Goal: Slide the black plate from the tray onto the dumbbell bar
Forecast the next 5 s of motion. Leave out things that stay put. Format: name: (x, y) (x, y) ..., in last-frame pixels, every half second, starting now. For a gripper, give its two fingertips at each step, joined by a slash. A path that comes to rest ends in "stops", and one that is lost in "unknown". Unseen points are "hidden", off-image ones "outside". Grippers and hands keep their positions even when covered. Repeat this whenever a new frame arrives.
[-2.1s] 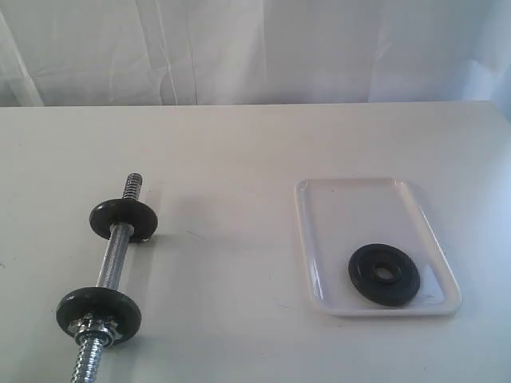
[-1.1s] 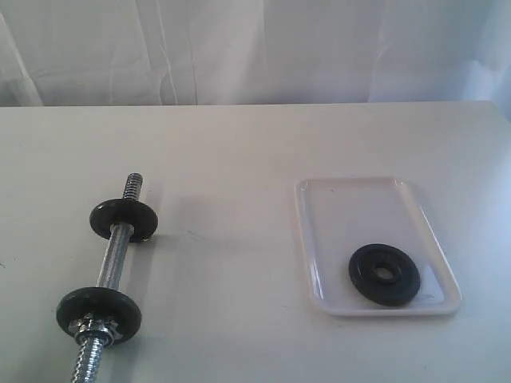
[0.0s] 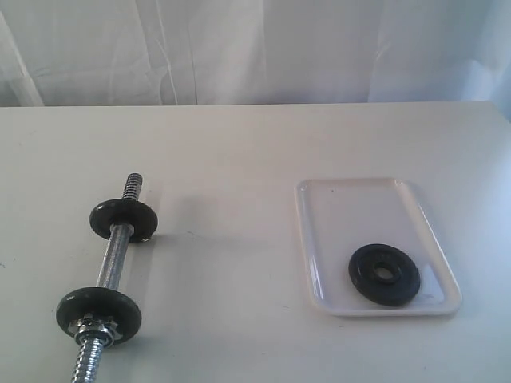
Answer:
robot's left gripper: outside outside outside outside (18, 128)/(20, 127) (189, 194)/(191, 195) (131, 240)/(134, 242) (107, 240)/(110, 241) (112, 249)/(130, 251) (73, 239)/(122, 239) (93, 249)/(139, 250)

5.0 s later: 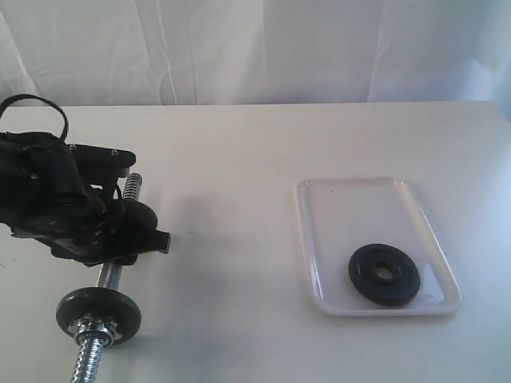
chrome dumbbell bar with plates: (108, 278) (108, 278) (107, 278) (107, 278) (112, 280) (119, 283) (122, 285) (126, 284) (134, 280) stops
robot's left gripper: (93, 249)/(139, 250) (107, 247)/(150, 246) (109, 260)/(151, 260) (120, 257)/(146, 257) (111, 247)/(136, 256) (131, 264)/(153, 277) (135, 266)/(157, 281) (136, 266)/(158, 280) (150, 258)/(172, 271) (147, 262)/(168, 275) (147, 264)/(169, 277)

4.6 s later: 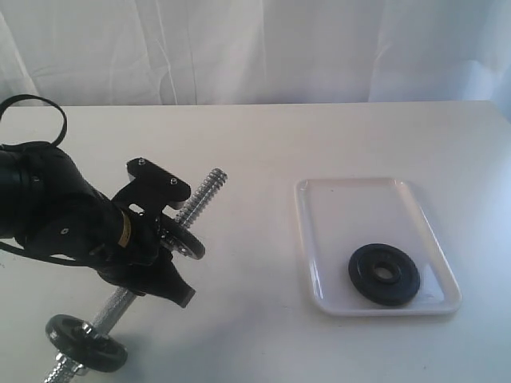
robot's right gripper: outside (484, 181)/(484, 181) (379, 189)/(379, 189) (376, 242)/(376, 242) (354, 256)/(402, 227) (358, 257)/(431, 223) (363, 266)/(435, 237) (351, 277)/(420, 262) (353, 296)/(419, 278) (352, 302)/(419, 285) (357, 305)/(417, 288)

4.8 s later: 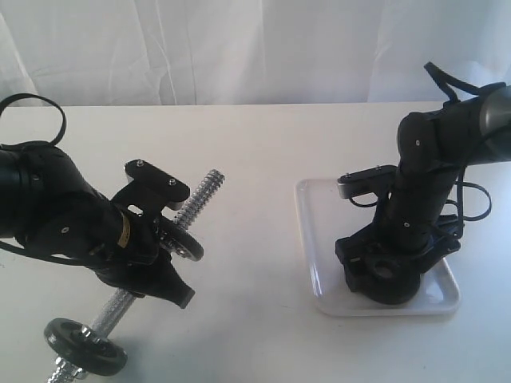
black weight plate: (384, 274) (380, 271) (375, 267) (365, 259) (331, 233) (298, 208) (288, 211) (283, 223) (277, 236) (288, 209) (288, 207)
chrome dumbbell bar with plates: (133, 283) (133, 284) (134, 284) (136, 286) (146, 295) (155, 304) (157, 306) (157, 307) (153, 312) (163, 302) (163, 297)
robot's left gripper: (145, 266)/(167, 279) (145, 266)/(167, 279) (144, 266)/(167, 279) (150, 269)/(171, 284) (160, 273)/(179, 291) (173, 283)/(189, 305) (176, 286)/(191, 309) (175, 287)/(191, 310) (172, 292)/(187, 315) (179, 283)/(195, 306) (178, 280)/(195, 303)
robot's right gripper: (352, 303)/(419, 285) (357, 306)/(418, 289) (356, 302)/(418, 287) (338, 271)/(402, 263) (289, 228)/(348, 228) (263, 200)/(315, 206) (254, 210)/(304, 220) (250, 217)/(298, 229) (244, 231)/(292, 248) (258, 192)/(297, 224) (257, 187)/(295, 223)

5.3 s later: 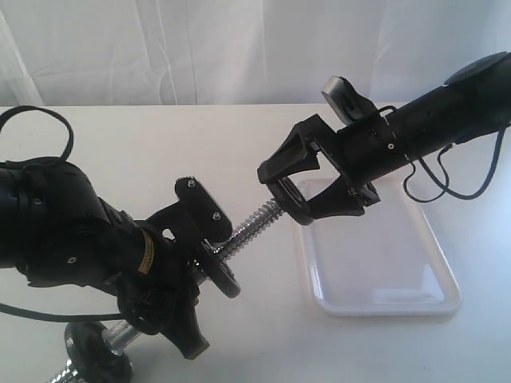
black weight plate: (289, 199) (290, 206) (285, 205) (281, 204) (280, 206) (280, 208) (274, 214) (264, 215) (256, 215) (243, 221) (236, 235)
chrome dumbbell bar with plates: (164, 297) (164, 297) (161, 298) (160, 299) (159, 300) (159, 300) (157, 301) (153, 301) (158, 297) (168, 290) (168, 291)
robot's left gripper: (178, 280)/(195, 302) (178, 280)/(195, 302) (176, 281)/(193, 304) (173, 283)/(190, 306) (172, 284)/(189, 307) (172, 284)/(188, 307) (172, 284)/(188, 307) (166, 285)/(184, 307) (171, 277)/(190, 297) (180, 268)/(200, 288) (180, 269)/(199, 289)
robot's right gripper: (259, 179)/(298, 214) (259, 182)/(300, 222) (248, 181)/(290, 220) (245, 182)/(287, 222) (243, 185)/(285, 225) (244, 190)/(288, 228) (244, 192)/(288, 229) (225, 201)/(272, 233) (213, 195)/(257, 232) (207, 196)/(251, 235) (196, 212)/(242, 251)

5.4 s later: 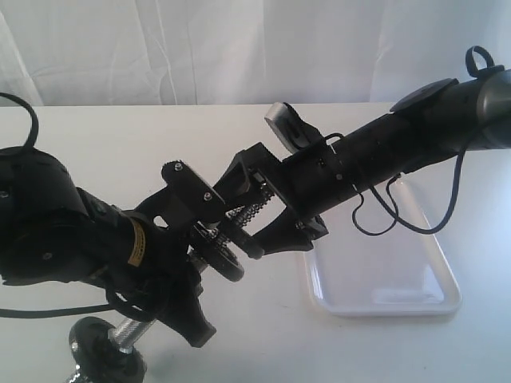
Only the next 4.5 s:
black weight plate: (236, 235) (220, 251) (218, 254) (214, 267) (215, 274) (210, 270) (201, 263) (192, 257) (189, 255) (184, 254)
chrome dumbbell bar with plates: (168, 291) (163, 295) (160, 298) (154, 303) (154, 306) (150, 306) (143, 305) (136, 305) (133, 304) (127, 302)
robot's left gripper: (180, 269)/(199, 289) (176, 272)/(196, 292) (175, 273)/(195, 294) (163, 278)/(181, 300) (166, 293)/(183, 315) (144, 282)/(167, 296) (147, 289)/(170, 302) (146, 290)/(169, 302) (135, 285)/(179, 306) (131, 294)/(163, 308)
robot's right gripper: (196, 213)/(242, 250) (195, 216)/(244, 252) (224, 233)/(274, 249) (256, 211)/(279, 220) (269, 200)/(269, 200) (287, 127)/(287, 127) (336, 96)/(336, 96) (339, 99)/(339, 99) stops

